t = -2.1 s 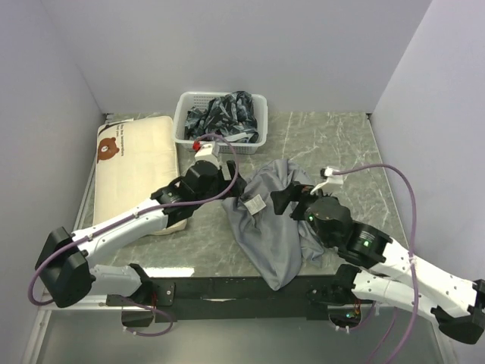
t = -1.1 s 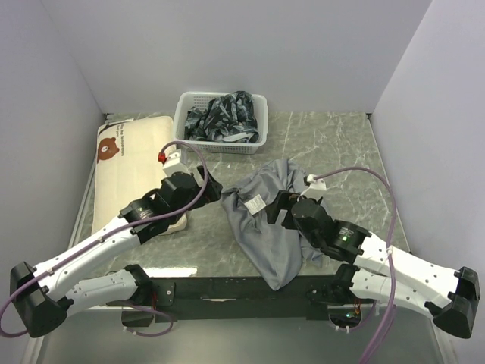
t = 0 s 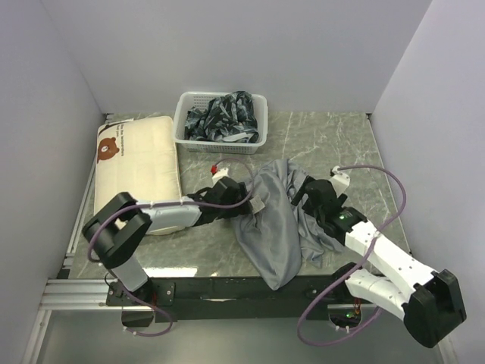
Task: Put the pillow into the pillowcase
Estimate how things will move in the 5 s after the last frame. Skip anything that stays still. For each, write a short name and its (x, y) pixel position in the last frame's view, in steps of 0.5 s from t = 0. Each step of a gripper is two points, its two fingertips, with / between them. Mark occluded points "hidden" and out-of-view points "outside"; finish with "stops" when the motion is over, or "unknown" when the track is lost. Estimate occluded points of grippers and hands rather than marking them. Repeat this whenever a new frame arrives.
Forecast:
grey pillowcase: (280, 219) (270, 213) (252, 205) (252, 205) (252, 205) (273, 192) stops
robot's left gripper: (231, 212)/(251, 208) (222, 189)/(222, 189) (194, 168)/(213, 154) (219, 180)/(244, 176) (220, 192)/(245, 189) (218, 195)/(239, 192) (216, 202)/(238, 195) (208, 209)/(228, 198) (205, 211)/(225, 200) stops
robot's right gripper: (298, 196)/(319, 207) (311, 193)/(312, 194) (324, 132)/(337, 141) (317, 205)/(333, 221) (320, 229)/(329, 244) (364, 147)/(364, 147) (323, 190)/(340, 205) (328, 210)/(337, 223) (333, 206)/(341, 220) (335, 202)/(340, 212) (335, 201)/(341, 211)

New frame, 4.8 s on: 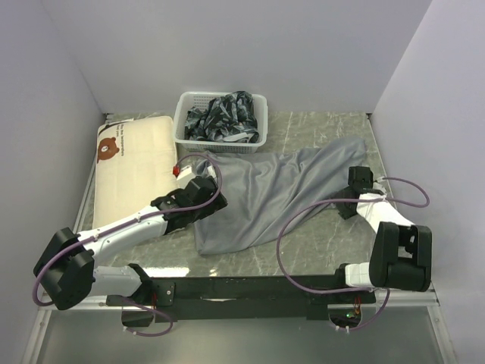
cream pillow with bear print: (137, 178) (137, 178) (137, 178) (137, 178) (137, 178) (139, 178) (141, 179) (166, 180) (169, 181) (159, 187) (149, 195)
grey pillowcase: (274, 191) (276, 192) (289, 193) (297, 195) stops
robot's left gripper: (204, 211)/(225, 200) (204, 210)/(225, 200) (209, 213)/(229, 204) (189, 192)/(210, 176) (129, 206)/(143, 182) (123, 183)/(140, 161) (119, 181)/(136, 158) (119, 202)/(133, 178) (144, 209)/(148, 195) (136, 206)/(136, 206) (130, 203)/(142, 181)
robot's right gripper: (335, 202)/(340, 212) (337, 198)/(343, 207) (377, 211)/(377, 211) (343, 183)/(355, 203) (232, 194)/(253, 197) (167, 219)/(188, 217) (181, 218)/(181, 218) (230, 186)/(230, 186) (230, 182)/(230, 182) (222, 175)/(222, 175) (207, 176)/(225, 175)

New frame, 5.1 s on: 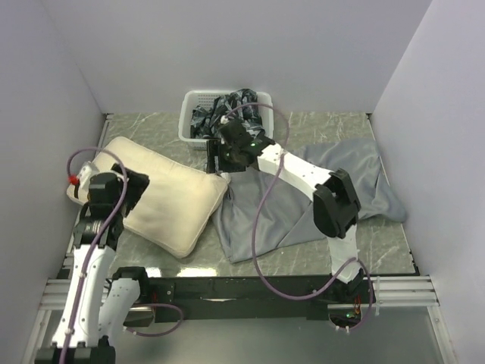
cream pillow with bear print: (149, 196) (149, 196) (149, 196) (149, 192) (151, 190) (153, 195) (153, 195) (156, 198) (164, 199) (173, 194) (176, 192)
grey pillowcase: (298, 195) (298, 195) (298, 195) (298, 195) (298, 195) (298, 195) (298, 195) (298, 195) (302, 195) (306, 195) (308, 193)
robot's left gripper: (133, 197)/(146, 176) (181, 198)/(207, 192) (182, 210)/(206, 212) (186, 195)/(186, 195) (194, 192)/(194, 191) (196, 205)/(196, 205) (195, 205)/(195, 205) (196, 209)/(196, 209) (206, 216)/(206, 216) (223, 201)/(223, 201) (220, 194)/(238, 193)
robot's right gripper: (208, 171)/(228, 170) (240, 177)/(256, 178) (234, 191)/(246, 191) (227, 189)/(237, 189) (234, 191)/(234, 191) (233, 185)/(236, 185) (231, 187)/(237, 187) (243, 187)/(243, 187) (244, 185)/(244, 185) (242, 187)/(242, 187) (244, 196)/(256, 195)

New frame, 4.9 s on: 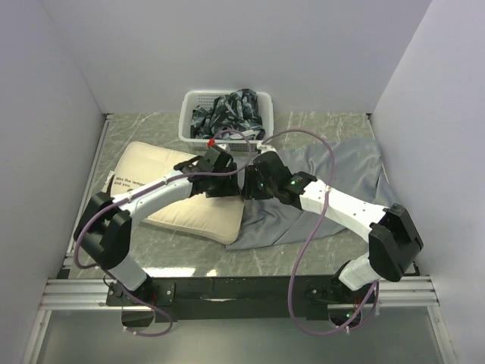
cream pillow with bear print: (176, 192) (176, 192) (176, 192) (178, 188) (188, 187) (193, 187) (194, 187) (196, 187) (200, 187) (217, 199) (219, 199)
grey pillowcase: (308, 193) (308, 193) (308, 193) (309, 193) (313, 195) (315, 196) (315, 196) (315, 196) (316, 196) (322, 194) (321, 192)
robot's left gripper: (222, 194)/(238, 193) (202, 207)/(225, 207) (208, 224)/(221, 227) (218, 210)/(218, 210) (237, 211)/(237, 211) (233, 215)/(243, 215) (183, 202)/(206, 192) (124, 190)/(144, 171) (144, 194)/(158, 183) (180, 201)/(180, 201) (188, 202)/(188, 202)
robot's right gripper: (242, 193)/(253, 192) (246, 210)/(257, 209) (248, 213)/(258, 213) (254, 216)/(254, 216) (246, 220)/(246, 220) (255, 217)/(261, 216) (262, 208)/(274, 206) (237, 190)/(252, 186) (247, 178)/(252, 176) (242, 167)/(242, 167) (224, 174)/(234, 171)

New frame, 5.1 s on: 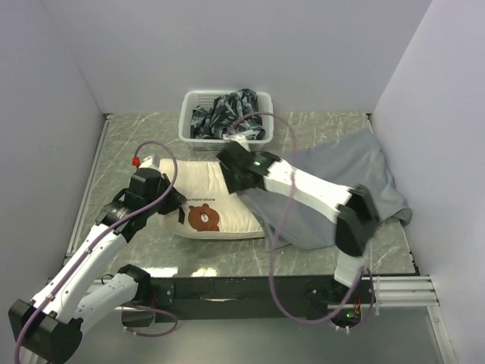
cream pillow with bear print: (219, 199) (217, 198) (216, 198) (214, 204) (212, 197) (213, 181) (214, 172) (218, 167) (218, 166) (225, 168) (226, 182)
grey pillowcase: (321, 192) (321, 192) (321, 192) (312, 203) (299, 202) (294, 192) (293, 188) (298, 182) (298, 181) (290, 176) (271, 209)
robot's left gripper: (185, 198)/(185, 198) (181, 196)/(181, 196) (180, 196)/(180, 196) (179, 195)/(179, 195) (172, 186)/(191, 179) (147, 159)/(175, 147) (155, 194)/(178, 180) (160, 189)/(181, 177) (172, 185)/(178, 181) (191, 183)/(191, 183) (190, 170)/(190, 170)
robot's right gripper: (234, 185)/(252, 180) (257, 239)/(273, 235) (260, 248)/(274, 245) (226, 227)/(226, 227) (228, 152)/(228, 152) (232, 141)/(232, 141) (229, 132)/(252, 130) (238, 165)/(262, 162) (244, 183)/(258, 180) (215, 175)/(215, 175) (192, 161)/(192, 161)

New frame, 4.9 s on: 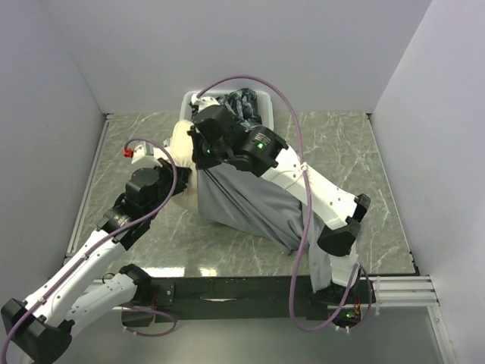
cream pillow with bear print: (224, 176) (236, 208) (236, 208) (236, 207) (239, 209) (244, 210) (247, 210) (248, 209) (247, 208) (239, 211) (202, 143)
grey pillowcase: (268, 206) (286, 223) (286, 223) (286, 223) (282, 217) (288, 219) (291, 218) (292, 218) (288, 212) (278, 226) (201, 197)
robot's left gripper: (190, 170)/(190, 170) (175, 207)/(191, 195) (167, 192)/(185, 176) (195, 185)/(195, 185) (201, 185)/(201, 184) (190, 195)/(205, 184) (180, 218)/(197, 204) (203, 216)/(203, 216) (206, 207)/(206, 207) (197, 186)/(197, 186) (158, 113)/(158, 113)
robot's right gripper: (192, 159)/(192, 159) (210, 190)/(231, 182) (218, 164)/(238, 160) (236, 174)/(237, 174) (198, 151)/(198, 151) (206, 164)/(231, 157) (222, 239)/(245, 226) (215, 228)/(235, 218) (191, 195)/(191, 195) (189, 166)/(189, 166) (174, 122)/(174, 122)

